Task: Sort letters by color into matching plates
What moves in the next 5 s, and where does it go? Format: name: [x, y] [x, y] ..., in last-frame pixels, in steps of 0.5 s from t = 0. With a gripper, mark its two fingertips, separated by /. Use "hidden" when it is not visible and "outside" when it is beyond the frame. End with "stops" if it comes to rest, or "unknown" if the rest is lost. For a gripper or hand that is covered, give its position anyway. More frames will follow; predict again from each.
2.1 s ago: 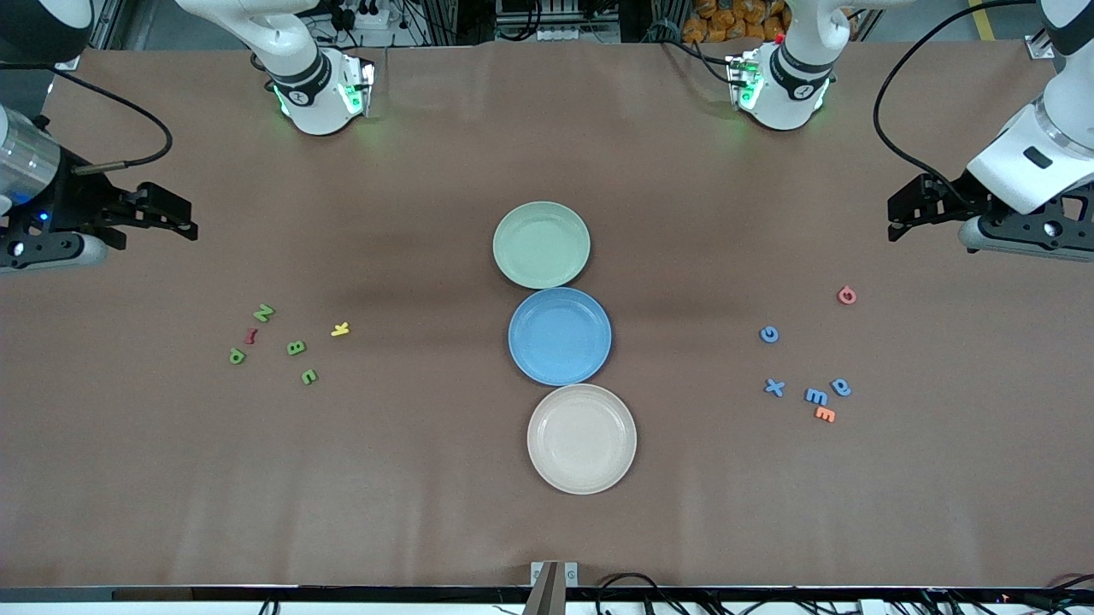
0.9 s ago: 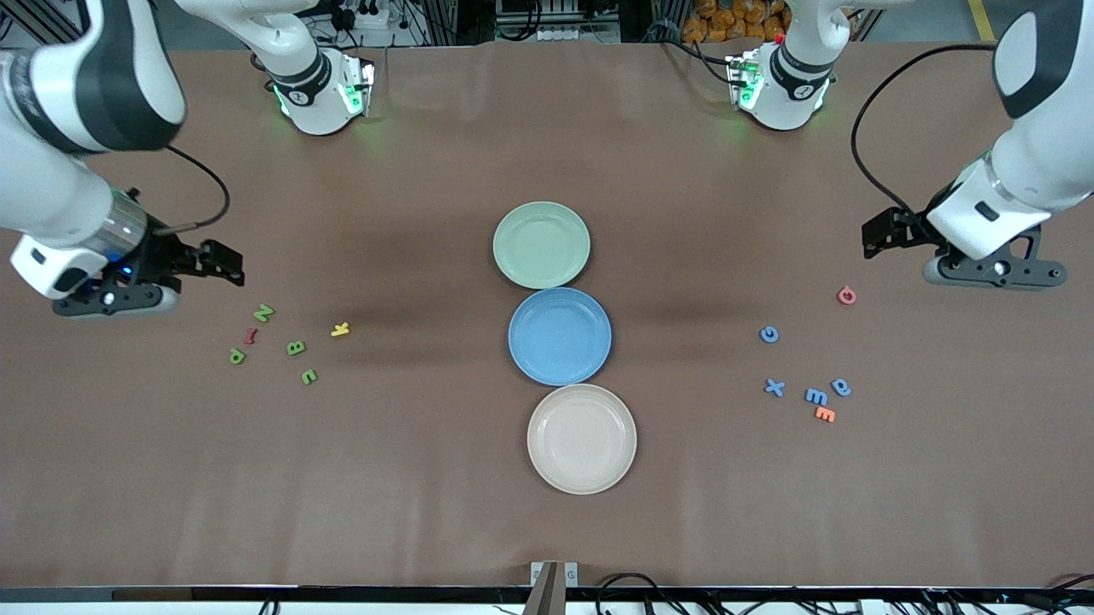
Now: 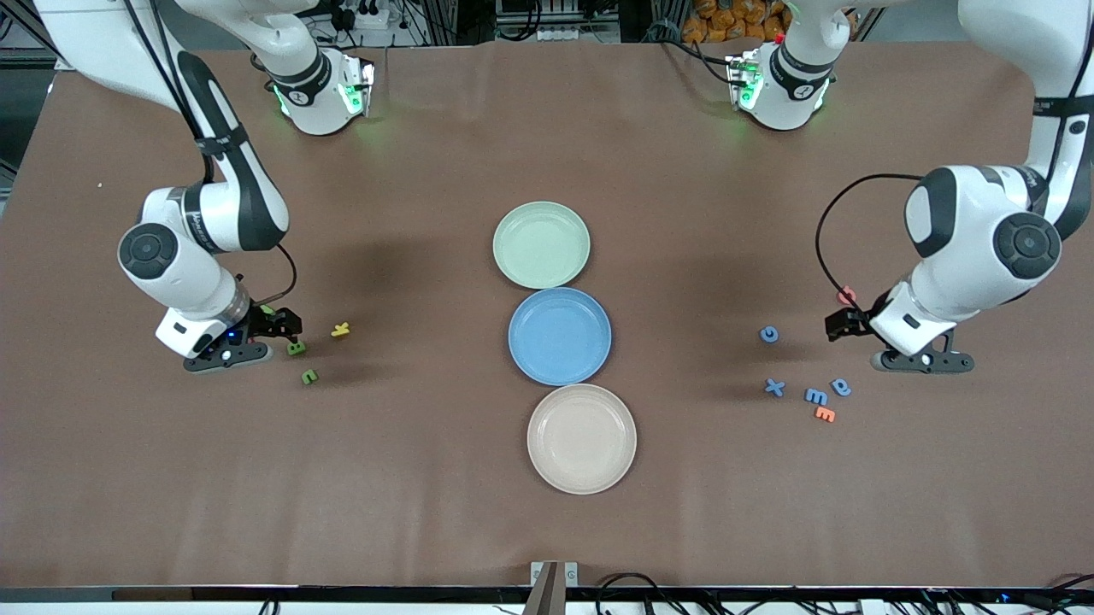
robot's left gripper: [833, 336]/[884, 338] [843, 364]/[889, 352] [845, 391]/[885, 369] [846, 401]/[884, 378] [835, 400]/[873, 378] [828, 402]/[865, 380] [822, 404]/[859, 382] [819, 400]/[855, 380] [817, 395]/[853, 377] [821, 398]/[857, 378] [824, 403]/[860, 381]
robot's right gripper: [245, 348]/[292, 339] [258, 350]/[296, 341] [266, 347]/[299, 340] [270, 347]/[302, 340] [277, 348]/[306, 342] [286, 350]/[301, 347] [284, 354]/[300, 351] [289, 339]/[306, 335] [367, 318]/[384, 316] [451, 276]/[468, 276] [485, 249]/[502, 250]

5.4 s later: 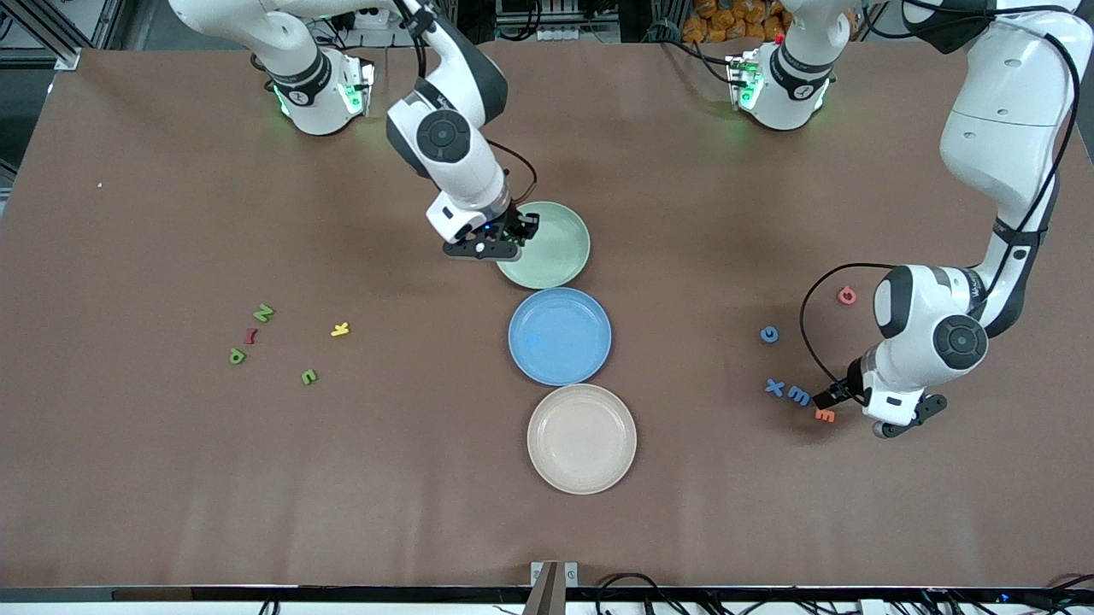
blue letter R: hidden hidden [836, 388] [830, 393] [754, 389] hidden hidden [569, 338] stops
robot's left gripper: [821, 401]/[856, 381] [831, 398]/[849, 387] [834, 396]/[845, 390] [834, 403]/[845, 397] [755, 398]/[765, 391] [653, 369]/[663, 362] [576, 327]/[587, 321] [559, 338]/[582, 327] [576, 354]/[617, 336] [661, 372]/[704, 357] [707, 359]/[750, 344]
robot's right gripper: [505, 240]/[521, 241] [532, 228]/[548, 229] [528, 227]/[554, 229] [508, 224]/[551, 229] [449, 238]/[495, 250] [378, 270]/[426, 279] [281, 314]/[330, 321] [252, 355]/[298, 362] [252, 384]/[295, 378] [280, 383]/[318, 372] [290, 379]/[322, 368]

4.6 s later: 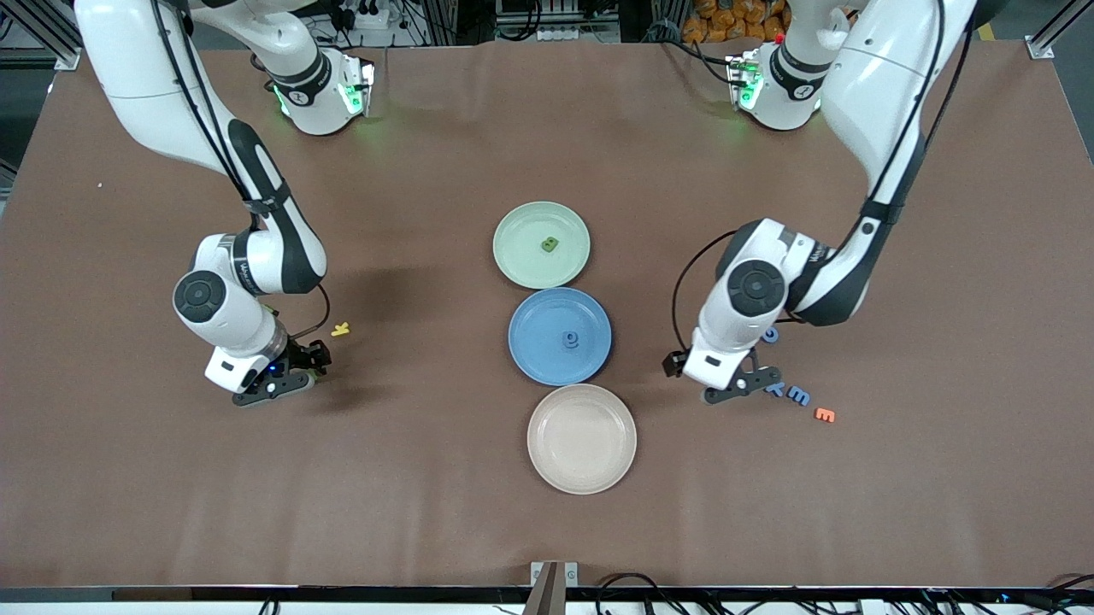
green letter U: hidden hidden hidden hidden hidden [311, 376] [330, 373] [357, 362] hidden hidden hidden
robot's left gripper: [677, 372]/[721, 357] [718, 359]/[761, 344] [744, 353]/[786, 342] [742, 341]/[784, 330] [746, 340]/[787, 329] [747, 342]/[788, 331] [747, 341]/[788, 332] [757, 342]/[776, 338] [757, 343]/[772, 339] [731, 350]/[746, 346] [659, 351]/[673, 345]
robot's right gripper: [285, 382]/[321, 371] [290, 379]/[322, 368] [298, 377]/[325, 367] [305, 377]/[316, 372] [304, 377]/[316, 372] [306, 374]/[319, 370] [323, 373]/[335, 369] [366, 355]/[379, 352] [415, 332]/[427, 330] [459, 299]/[471, 297] [499, 272]/[512, 270]

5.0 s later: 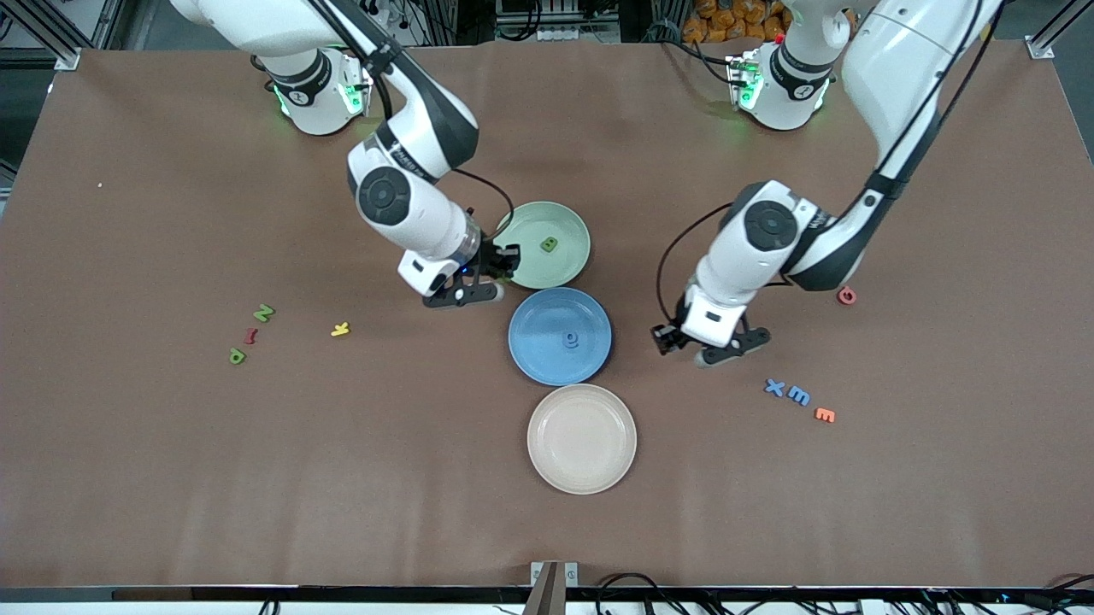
robot's left gripper: [663, 352]/[677, 346] [589, 347]/[604, 341] [556, 343]/[570, 336] [540, 342]/[574, 328] [578, 361]/[617, 339] [649, 386]/[688, 364] [692, 386]/[737, 374] [733, 382]/[779, 381] [749, 380]/[795, 383] [742, 384]/[786, 387] [754, 386]/[799, 391]
robot's right gripper: [497, 274]/[510, 272] [517, 239]/[529, 237] [518, 234]/[531, 232] [505, 229]/[546, 230] [462, 246]/[506, 250] [372, 263]/[415, 279] [287, 281]/[323, 308] [241, 282]/[270, 315] [241, 300]/[267, 326] [253, 299]/[277, 323] [251, 295]/[275, 316]

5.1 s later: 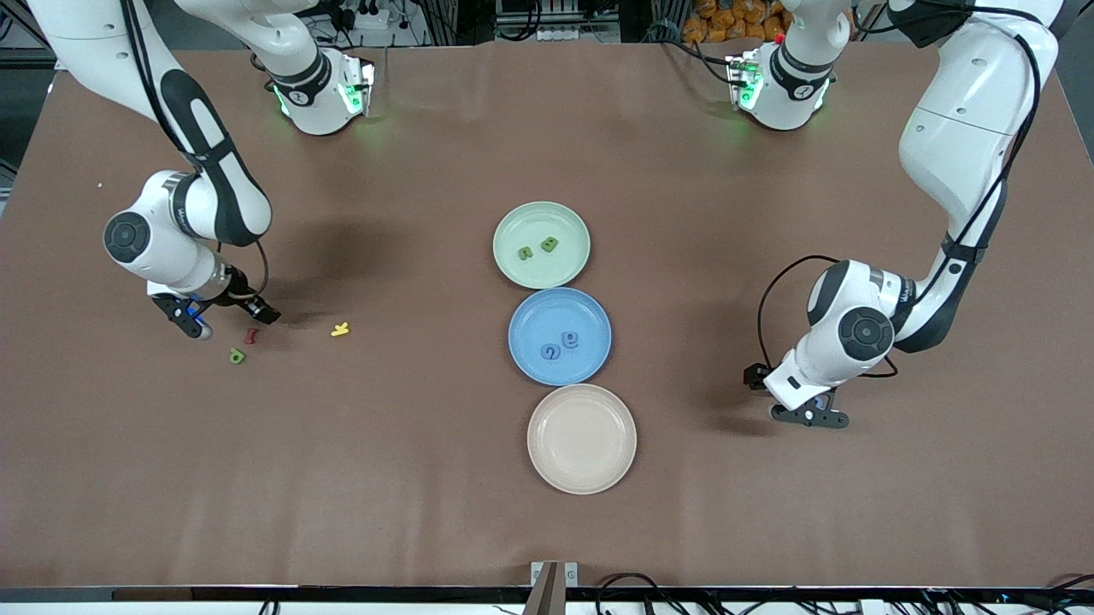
robot's left gripper: [754, 386]/[799, 391] [753, 384]/[797, 390] [761, 389]/[781, 391] [759, 390]/[778, 390] [752, 389]/[772, 389] [735, 388]/[752, 387] [708, 386]/[725, 384] [648, 365]/[665, 362] [578, 326]/[595, 324] [550, 309]/[571, 307] [558, 323]/[603, 316]
robot's right gripper: [252, 295]/[275, 316] [253, 296]/[275, 314] [253, 300]/[274, 316] [256, 303]/[275, 317] [259, 307]/[270, 315] [258, 307]/[270, 315] [252, 309]/[265, 317] [252, 314]/[265, 322] [277, 318]/[290, 327] [293, 330]/[305, 341] [310, 350]/[321, 362]

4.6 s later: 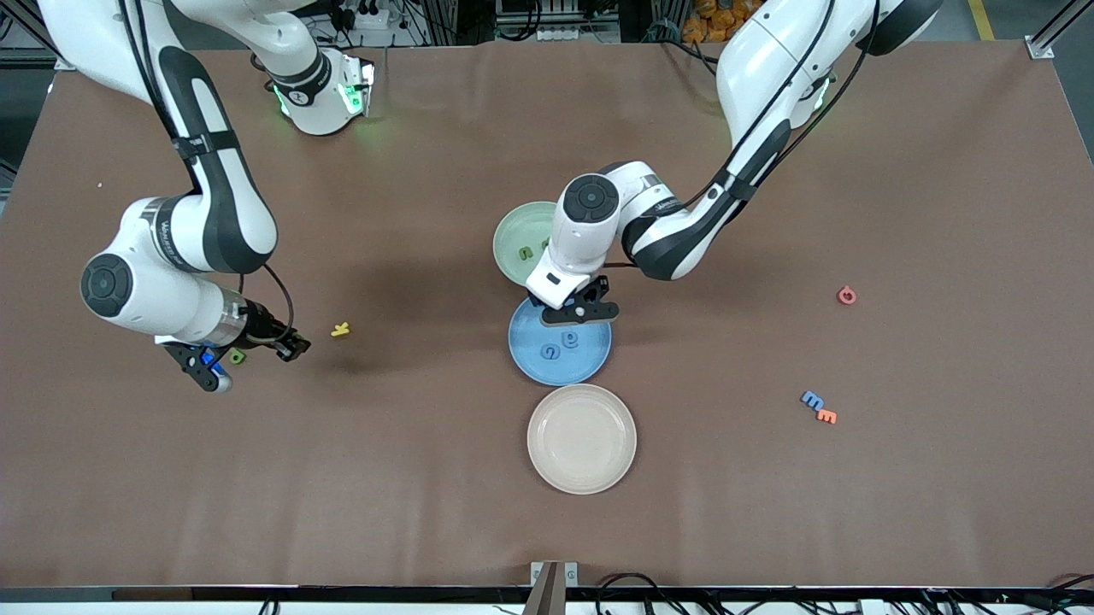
robot's left gripper: [547, 309]/[575, 307] [570, 332]/[615, 324] [639, 379]/[683, 363] [717, 404]/[755, 379] [774, 411]/[806, 380] [808, 422]/[838, 391] [806, 418]/[831, 386] [802, 421]/[822, 385] [802, 421]/[822, 385] [799, 419]/[820, 384] [804, 414]/[818, 394]
robot's right gripper: [294, 335]/[306, 346] [319, 352]/[330, 365] [383, 344]/[393, 357] [462, 304]/[474, 317] [529, 249]/[543, 258] [554, 209]/[568, 216] [547, 213]/[561, 220] [546, 231]/[560, 238] [533, 238]/[557, 251] [519, 239]/[555, 260] [445, 271]/[485, 295]

